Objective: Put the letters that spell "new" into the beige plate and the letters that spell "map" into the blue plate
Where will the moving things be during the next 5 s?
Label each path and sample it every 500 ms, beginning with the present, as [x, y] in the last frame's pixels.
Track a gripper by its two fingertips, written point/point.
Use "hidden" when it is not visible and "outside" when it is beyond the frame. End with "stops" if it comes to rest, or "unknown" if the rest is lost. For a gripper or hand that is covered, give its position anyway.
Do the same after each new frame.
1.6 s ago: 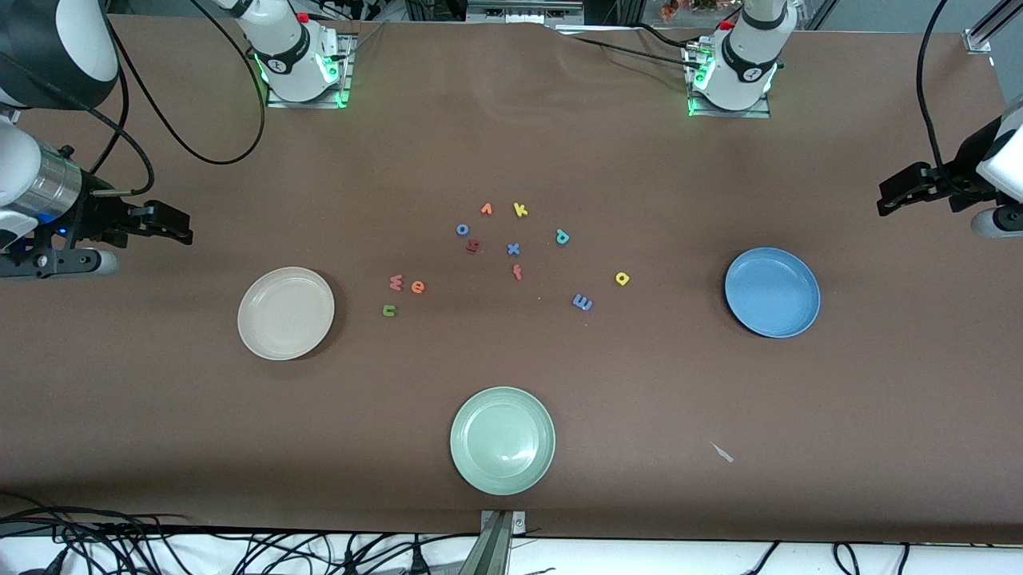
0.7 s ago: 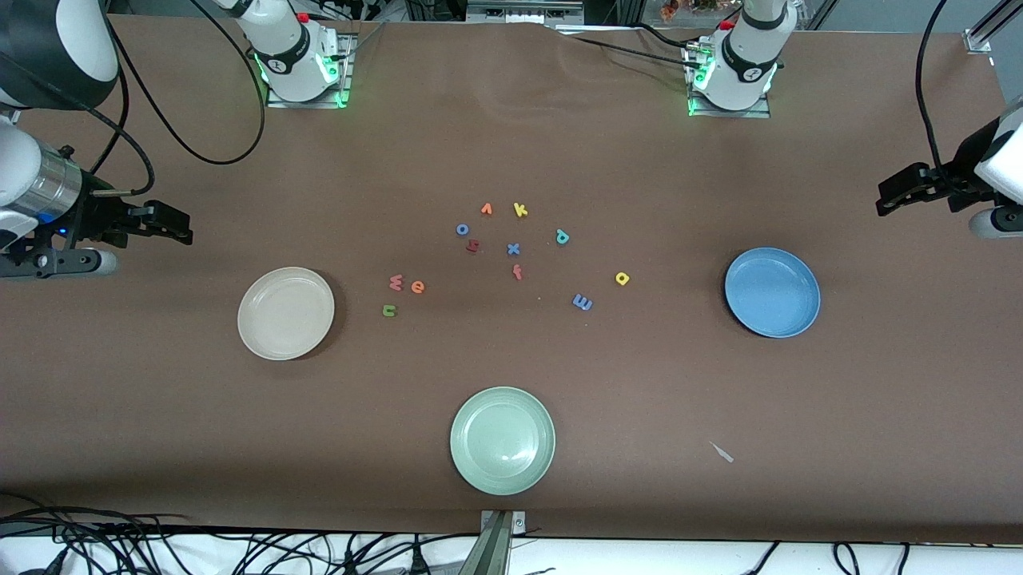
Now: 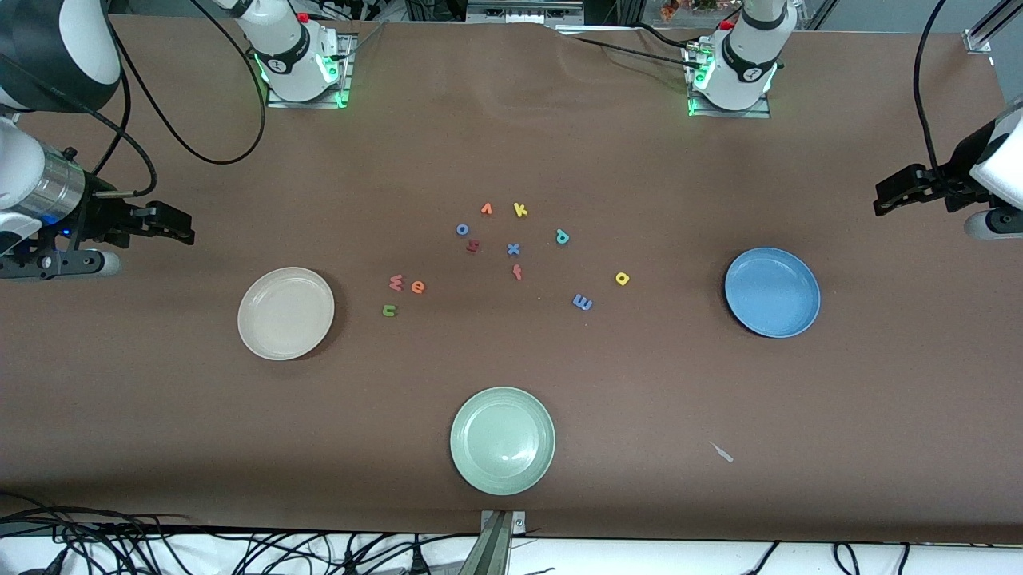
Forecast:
robot's left gripper: [877, 209]/[944, 206] [877, 209]/[943, 206] [876, 209]/[943, 206] [875, 209]/[941, 206] [867, 209]/[932, 206] [866, 210]/[931, 207] [864, 210]/[929, 207] [864, 210]/[928, 208] [863, 212]/[928, 209] [853, 216]/[917, 215] [770, 250]/[828, 250]
robot's right gripper: [131, 243]/[190, 239] [132, 243]/[191, 239] [132, 243]/[191, 239] [132, 242]/[191, 239] [134, 242]/[192, 239] [134, 242]/[192, 239] [134, 242]/[192, 239] [134, 242]/[193, 239] [134, 242]/[193, 239] [138, 246]/[196, 243] [199, 274]/[252, 268]

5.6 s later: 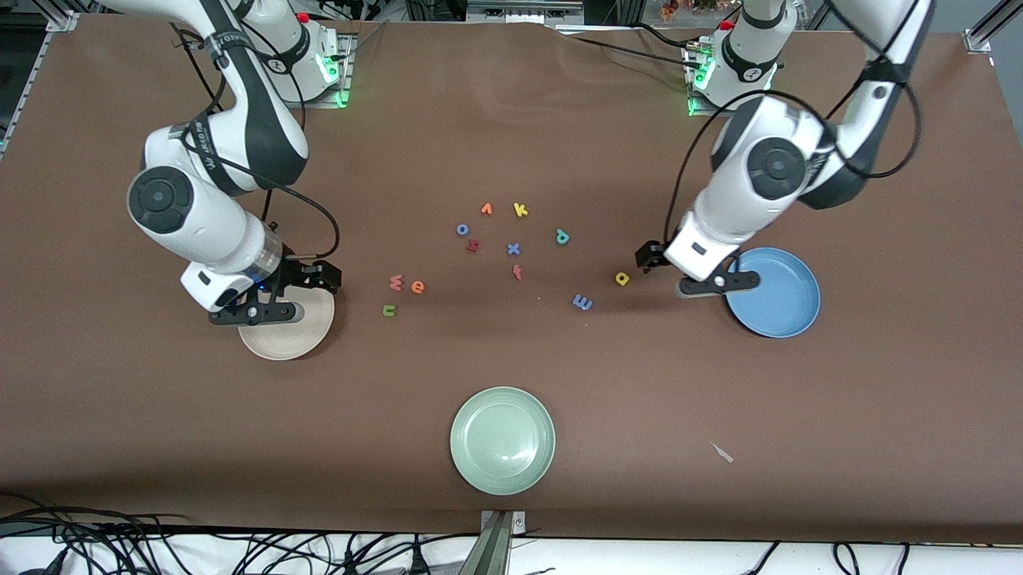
yellow letter a: [622, 278] hidden hidden hidden hidden hidden hidden hidden hidden hidden [740, 297]
robot's left gripper: [645, 268]/[691, 264] [593, 272]/[634, 265] [595, 274]/[631, 269] [603, 276]/[630, 272] [608, 277]/[623, 275] [615, 279]/[628, 278] [691, 286]/[705, 287] [755, 285]/[771, 289] [699, 283]/[742, 290] [607, 289]/[650, 279] [564, 298]/[597, 276]
robot's right gripper: [284, 292]/[333, 289] [331, 292]/[375, 295] [352, 291]/[394, 296] [356, 293]/[398, 297] [363, 300]/[403, 304] [367, 304]/[404, 307] [373, 310]/[398, 312] [377, 314]/[389, 314] [324, 314]/[337, 313] [283, 308]/[303, 307] [288, 304]/[325, 303]

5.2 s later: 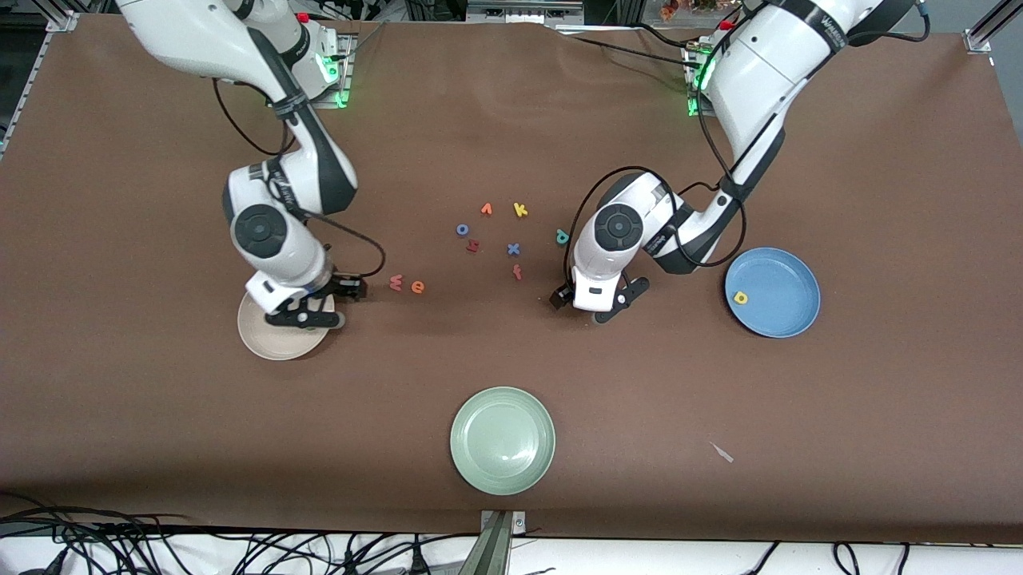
red letter w: [395, 283] [395, 283] [395, 283] [395, 283] [395, 283] [390, 285] [339, 292] [300, 295] stops
robot's left gripper: [561, 300]/[592, 276] [570, 304]/[588, 289] [575, 306]/[583, 298] [610, 304]/[621, 299] [709, 302]/[723, 301] [747, 294]/[760, 295] [745, 290]/[766, 292] [678, 278]/[721, 276] [587, 255]/[627, 245] [558, 245]/[592, 228] [549, 241]/[576, 226]
robot's right gripper: [320, 295]/[357, 297] [362, 274]/[397, 280] [366, 270]/[400, 275] [374, 273]/[407, 277] [382, 279]/[406, 282] [388, 282]/[401, 283] [335, 285]/[350, 286] [280, 288]/[299, 287] [319, 285]/[350, 286] [375, 278]/[407, 284] [395, 283]/[425, 290]

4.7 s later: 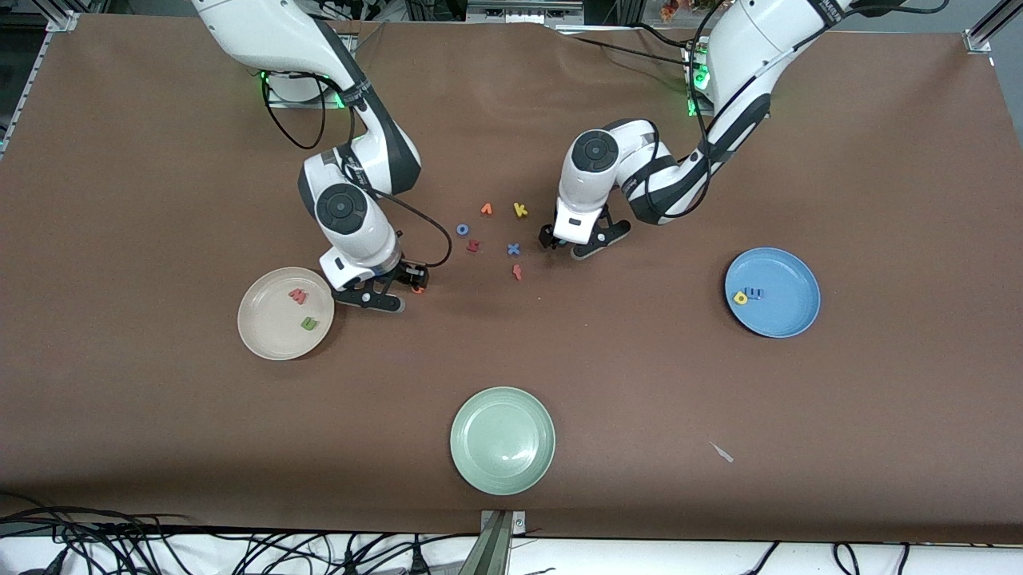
orange letter e: [417, 287] [417, 287] [417, 287] hidden hidden hidden hidden [303, 308] stops
teal letter p: [561, 236] [561, 236] hidden hidden hidden hidden hidden hidden [777, 289] stops
robot's left gripper: [553, 244]/[586, 227] [549, 239]/[573, 226] [553, 242]/[569, 232] [553, 241]/[565, 235] [568, 249]/[578, 243] [624, 270]/[637, 266] [716, 289]/[731, 289] [792, 290]/[806, 292] [786, 293]/[826, 299] [820, 282]/[872, 286] [864, 244]/[926, 240]
robot's right gripper: [384, 280]/[416, 286] [398, 283]/[428, 290] [402, 287]/[428, 292] [409, 289]/[424, 292] [382, 295]/[394, 297] [287, 297]/[302, 296] [284, 293]/[312, 292] [261, 289]/[308, 289] [207, 277]/[263, 279] [134, 257]/[194, 259] [86, 198]/[143, 201]

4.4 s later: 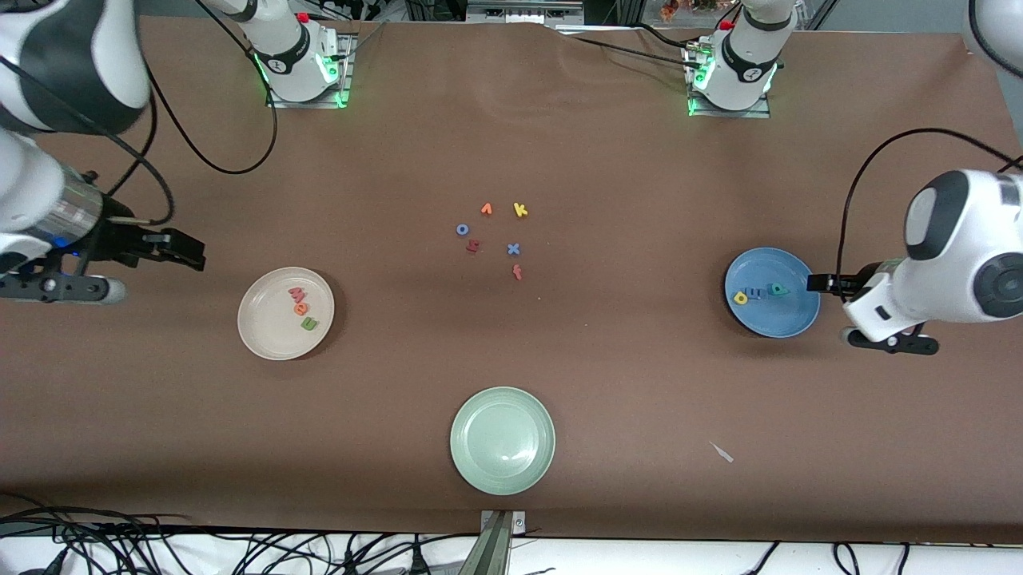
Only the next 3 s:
robot's left gripper: [814, 284]/[866, 290] [857, 253]/[917, 249] [876, 193]/[943, 190] stops
robot's right gripper: [141, 262]/[202, 265] [88, 208]/[146, 211] [87, 193]/[145, 196] [82, 189]/[140, 193] [85, 190]/[148, 192] [110, 191]/[174, 190] [117, 193]/[180, 191]

